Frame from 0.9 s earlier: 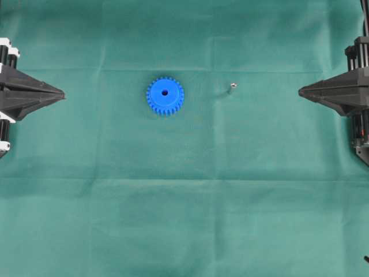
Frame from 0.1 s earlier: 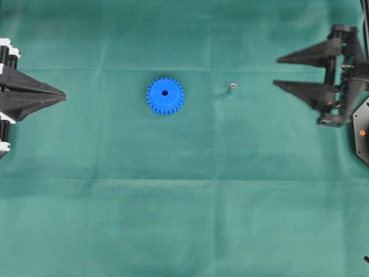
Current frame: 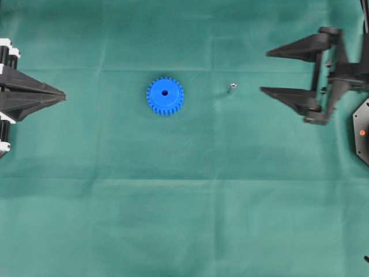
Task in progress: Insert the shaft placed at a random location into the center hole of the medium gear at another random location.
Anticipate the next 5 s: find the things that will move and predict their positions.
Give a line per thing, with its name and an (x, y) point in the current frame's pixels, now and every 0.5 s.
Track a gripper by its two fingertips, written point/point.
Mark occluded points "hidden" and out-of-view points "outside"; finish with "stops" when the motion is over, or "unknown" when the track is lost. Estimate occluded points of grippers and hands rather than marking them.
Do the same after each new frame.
small metal shaft: (232, 88) (232, 88) (232, 88) (232, 88) (232, 87) (231, 82) (232, 76) (226, 76) (200, 77) (186, 80) (172, 83)
right gripper: (266, 54)/(260, 89) (245, 59)/(237, 87) (237, 66)/(230, 93) (233, 71)/(226, 95) (230, 76)/(226, 90) (229, 75)/(227, 82) (229, 69)/(227, 76) (223, 68)/(220, 76) (197, 70)/(194, 77) (182, 73)/(180, 80) (167, 76)/(165, 84)

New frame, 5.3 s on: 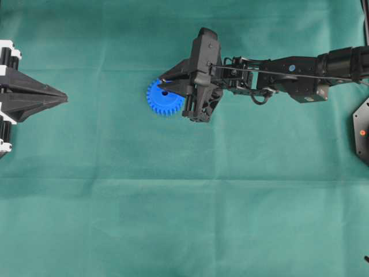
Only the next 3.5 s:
small metal shaft: (164, 84) (164, 84) (163, 84) (163, 84) (164, 89) (165, 92) stops
right gripper: (159, 78)/(157, 85) (158, 78)/(157, 85) (158, 78)/(156, 85) (158, 77)/(156, 85) (159, 83)/(158, 90) (160, 86)/(158, 93) (162, 84)/(158, 97) (163, 80)/(158, 103)

